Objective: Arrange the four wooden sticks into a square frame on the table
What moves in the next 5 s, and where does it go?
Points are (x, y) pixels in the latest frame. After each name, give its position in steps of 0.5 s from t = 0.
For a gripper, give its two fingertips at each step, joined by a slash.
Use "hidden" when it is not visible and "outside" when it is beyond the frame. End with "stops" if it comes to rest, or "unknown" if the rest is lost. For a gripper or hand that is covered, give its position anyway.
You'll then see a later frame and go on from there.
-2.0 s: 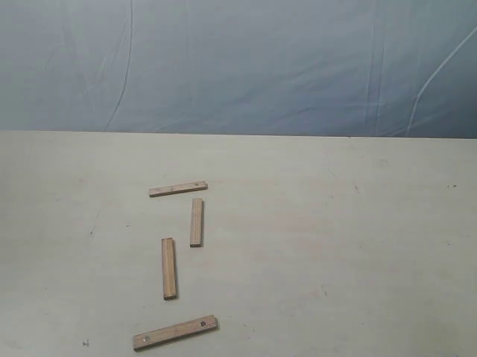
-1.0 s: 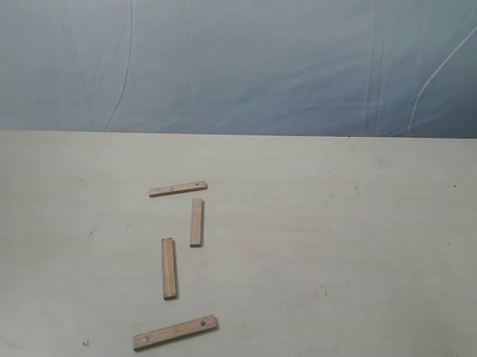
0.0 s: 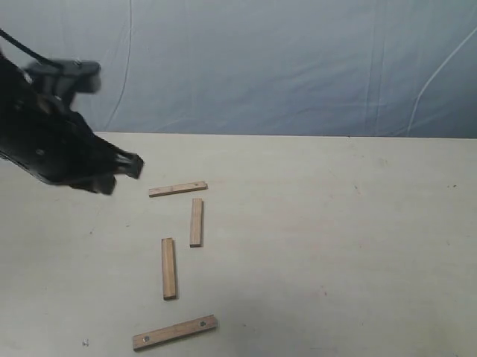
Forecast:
plain wooden stick: (169, 268) (169, 268) (164, 269) (158, 251) (154, 196) (152, 207) (150, 219) stops
wooden stick with magnets: (178, 189) (178, 189) (178, 189) (178, 189) (178, 189) (177, 194) (175, 199) stops
robot's left gripper: (102, 190)/(114, 192) (144, 252)/(179, 254) (163, 255)/(178, 255) (160, 235)/(173, 235) (152, 185)/(164, 183) (155, 196)/(167, 193) (150, 204)/(162, 205) (147, 178)/(173, 177) (11, 115)/(11, 115) outside outside

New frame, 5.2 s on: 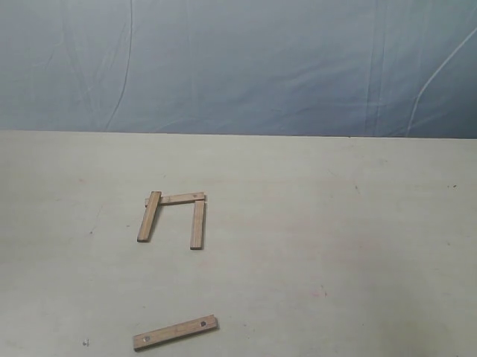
plain wooden stick: (149, 216) (149, 216) (149, 216) (149, 216) (149, 216) (149, 216) (150, 216) (151, 216) (152, 225) (155, 245) (158, 265)
plain wooden stick: (198, 225) (198, 225) (198, 225) (198, 225) (200, 224) (201, 220) (200, 210) (198, 201) (196, 212) (202, 232) (209, 251)
wooden stick with magnets: (175, 199) (175, 199) (175, 199) (175, 199) (175, 199) (175, 199) (175, 199) (175, 199) (177, 206) (182, 222) (186, 238)
robot's right gripper: outside (382, 113)/(382, 113) (231, 202)/(257, 197) (183, 224)/(210, 218) (193, 226)/(218, 220) (191, 231)/(211, 227) (192, 234)/(205, 231) (189, 207)/(202, 207) (186, 215)/(199, 215) (189, 199)/(202, 198) (198, 222)/(213, 219)

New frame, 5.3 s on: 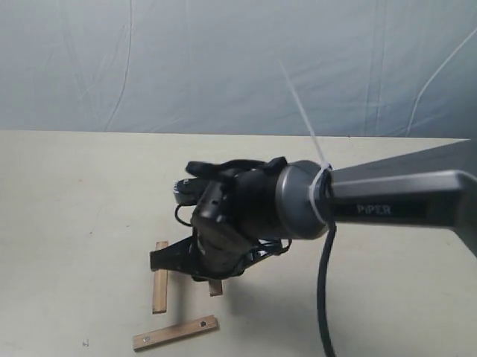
plain wooden stick: (160, 277) (149, 299) (167, 278) (217, 211) (208, 228) stops
plain wooden stick: (213, 263) (203, 282) (220, 264) (264, 209) (252, 224) stops
wooden stick with magnets: (189, 248) (177, 269) (193, 252) (240, 193) (230, 212) stops
wooden stick with magnets: (175, 332) (177, 329) (195, 297) (239, 229) (228, 245) stops
robot's right gripper: (203, 272)/(218, 270) (194, 297)/(210, 294) (209, 270)/(225, 268) (251, 208)/(265, 209) (240, 234)/(253, 235) (332, 213)/(332, 213) outside outside outside outside outside

